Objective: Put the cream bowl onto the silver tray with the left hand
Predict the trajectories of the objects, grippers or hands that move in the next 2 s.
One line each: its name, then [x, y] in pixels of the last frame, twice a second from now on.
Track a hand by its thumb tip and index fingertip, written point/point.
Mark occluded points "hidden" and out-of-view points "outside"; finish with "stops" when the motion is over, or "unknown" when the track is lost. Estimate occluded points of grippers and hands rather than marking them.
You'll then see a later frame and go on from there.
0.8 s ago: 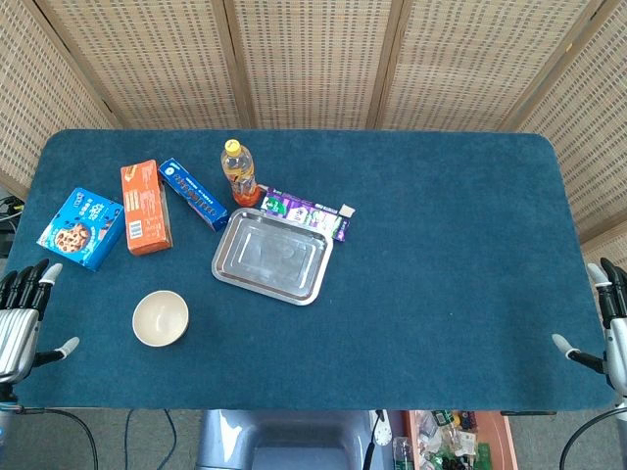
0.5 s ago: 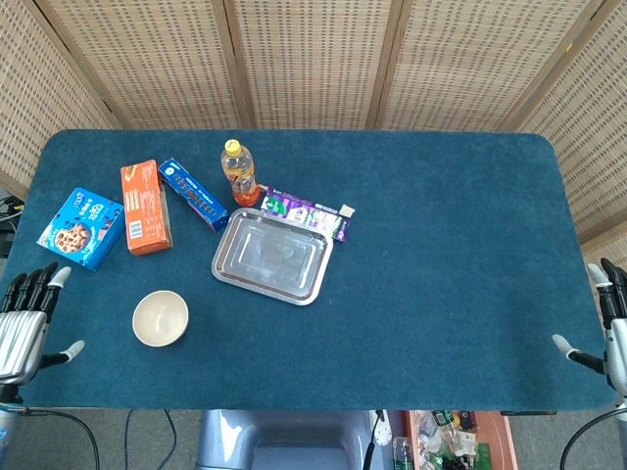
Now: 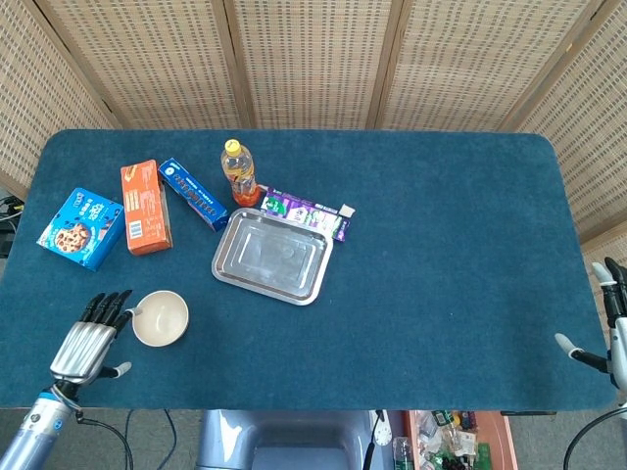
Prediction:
cream bowl: [161, 318] [163, 316] [174, 288] [237, 246] [262, 250]
left robot hand: [129, 364]/[140, 310] [155, 345]/[159, 334] [163, 313]/[165, 308] [222, 272]/[224, 263] [248, 273]/[251, 264]

